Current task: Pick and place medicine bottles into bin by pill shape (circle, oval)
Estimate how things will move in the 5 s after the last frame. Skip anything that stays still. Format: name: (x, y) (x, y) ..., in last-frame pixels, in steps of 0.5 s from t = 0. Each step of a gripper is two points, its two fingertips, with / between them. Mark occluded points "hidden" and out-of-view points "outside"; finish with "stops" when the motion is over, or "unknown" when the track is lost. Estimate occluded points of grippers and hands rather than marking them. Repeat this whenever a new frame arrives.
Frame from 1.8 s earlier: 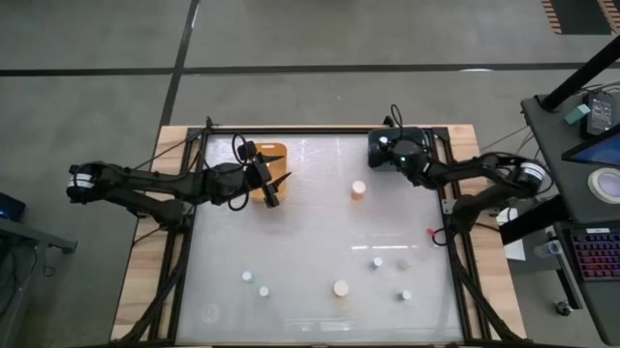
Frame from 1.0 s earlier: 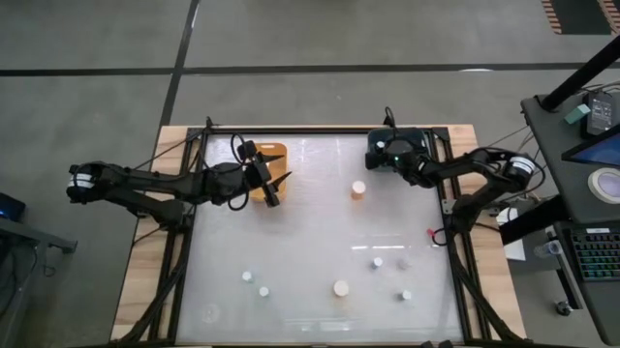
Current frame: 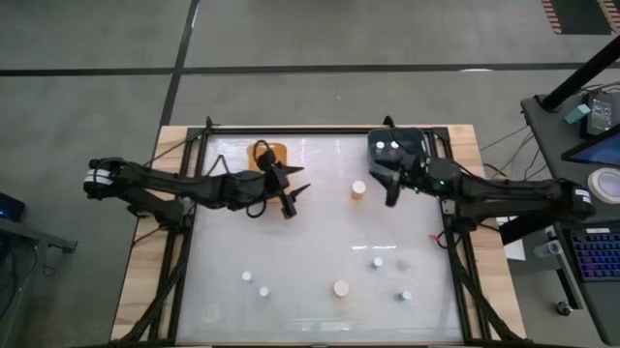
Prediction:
robot's left gripper: (304, 169)/(310, 183) (334, 181)/(337, 196) (350, 179)/(353, 193) (358, 177)/(363, 189) (358, 178)/(362, 191) (358, 177)/(364, 194) (354, 178)/(360, 194) (357, 180)/(362, 194) (357, 179)/(361, 189) (339, 164)/(343, 176) (302, 165)/(309, 175)
robot's right gripper: (370, 171)/(374, 161) (381, 188)/(382, 175) (393, 191)/(394, 177) (401, 187)/(403, 172) stops

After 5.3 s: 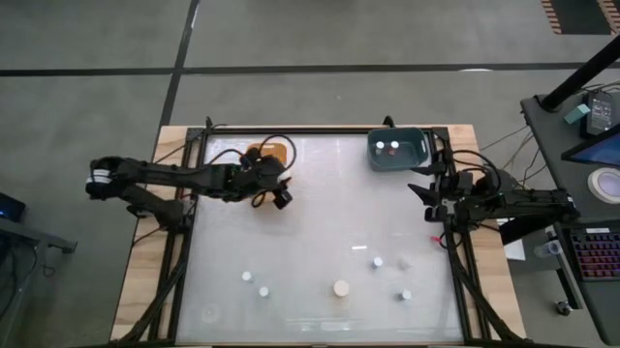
orange bottle with wide white cap: (285, 177) (268, 171) (270, 174) stops
robot's left gripper: (281, 166)/(289, 176) (267, 162)/(272, 173) (271, 165)/(275, 175) (273, 169)/(277, 179) (272, 167)/(277, 179) (274, 159)/(279, 172) (284, 156)/(289, 170) (296, 171)/(298, 187) stops
robot's right gripper: (398, 187)/(399, 173) (397, 186)/(399, 172) (397, 186)/(399, 172) (397, 186)/(399, 172) (397, 186)/(399, 172) (397, 186)/(399, 172) (392, 192)/(393, 180) (392, 195)/(391, 185) (385, 197)/(385, 188) (377, 211)/(380, 204) (382, 242)/(388, 235)

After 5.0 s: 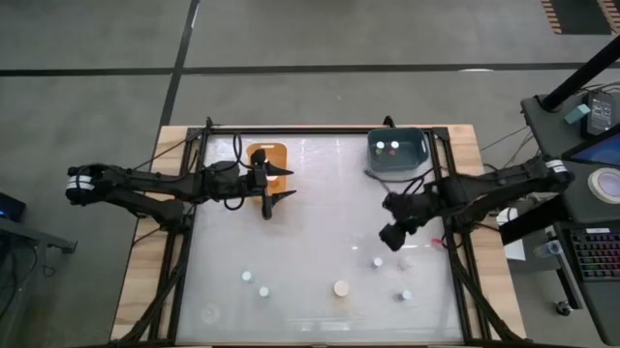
robot's left gripper: (293, 174)/(296, 190) (293, 174)/(296, 190) (293, 173)/(296, 190) (293, 172)/(296, 188) (293, 172)/(296, 188) (292, 172)/(295, 188) (283, 161)/(288, 177) (265, 155)/(272, 171) (254, 153)/(262, 169) stops
robot's right gripper: (382, 242)/(388, 235) (399, 264)/(400, 251) (385, 273)/(384, 260) (375, 276)/(374, 264) (374, 272)/(374, 266) (369, 254)/(370, 248) (345, 206)/(346, 200) (311, 168)/(312, 163) (286, 149)/(287, 143) (272, 150)/(274, 145) (275, 154)/(276, 149)

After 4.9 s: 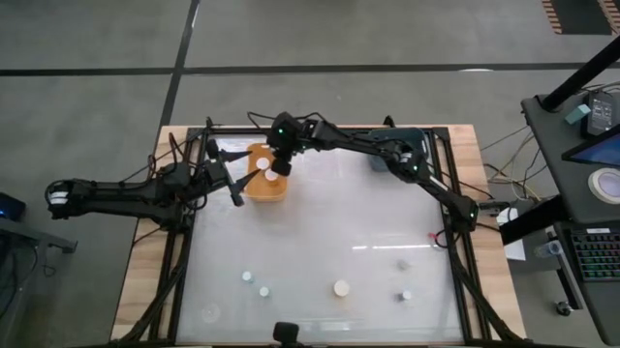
robot's left gripper: (253, 153)/(260, 168) (253, 153)/(260, 168) (253, 152)/(261, 168) (254, 153)/(261, 168) (255, 153)/(262, 169) (257, 154)/(264, 170) (268, 178)/(271, 194) (257, 238)/(257, 250) (231, 273)/(233, 288) (239, 274)/(242, 288) (246, 272)/(250, 286)
robot's right gripper: (274, 152)/(276, 148) (275, 157)/(277, 152) (275, 158)/(277, 151) (278, 153)/(281, 146) (295, 163)/(297, 156) (319, 196)/(320, 191) (336, 208)/(336, 202) stops

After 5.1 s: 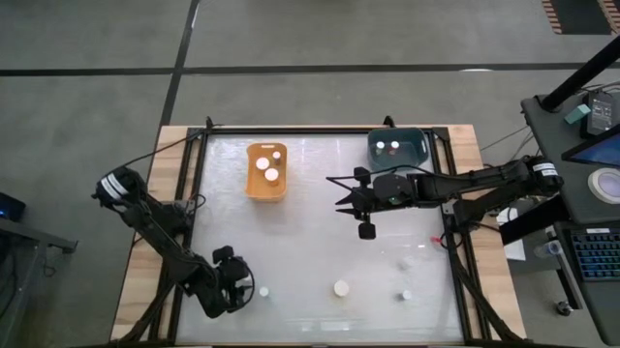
small pale teal bottle: (248, 277) (248, 277) (258, 255) (269, 236) (280, 231) (291, 227) (299, 223) (299, 223) (305, 219) hidden hidden
robot's left gripper: (247, 272)/(250, 286) (249, 275)/(250, 280) (252, 262)/(254, 267) (275, 232)/(276, 237) (296, 223)/(297, 229) (308, 219)/(309, 225) (308, 219)/(310, 225) (309, 219)/(310, 225) (307, 213)/(310, 229) (302, 210)/(305, 227) (300, 205)/(304, 221)
robot's right gripper: (336, 210)/(335, 205) (336, 210)/(335, 205) (332, 209)/(332, 204) (316, 215)/(316, 208) (306, 221)/(305, 208) (302, 229)/(300, 217) (302, 227)/(300, 218) (302, 226)/(301, 219) (303, 223)/(302, 216) (319, 190)/(320, 184) (364, 145)/(368, 142)

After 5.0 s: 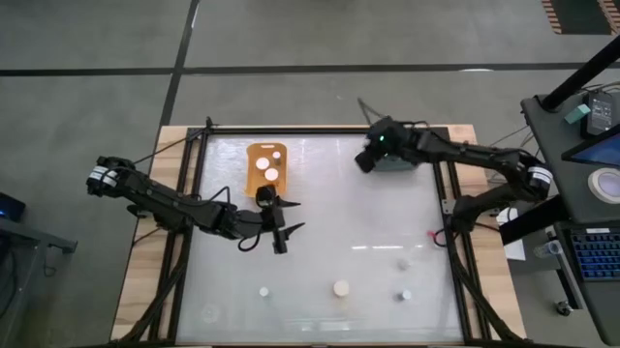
robot's left gripper: (300, 205)/(304, 221) (297, 192)/(301, 208) (291, 180)/(297, 196) (291, 180)/(297, 197) (291, 181)/(297, 197) (291, 181)/(297, 197) (294, 184)/(299, 201) (297, 195)/(302, 213) (304, 222)/(306, 242) (326, 255)/(328, 276) (337, 275)/(339, 295)
robot's right gripper: (364, 145)/(368, 142) (401, 134)/(406, 132) (406, 139)/(412, 137) (407, 142)/(412, 140) (406, 142)/(415, 139) (403, 138)/(413, 135) (389, 149)/(397, 143) (379, 170)/(384, 162) (369, 197)/(370, 188) (372, 223)/(370, 213) (378, 239)/(375, 228)

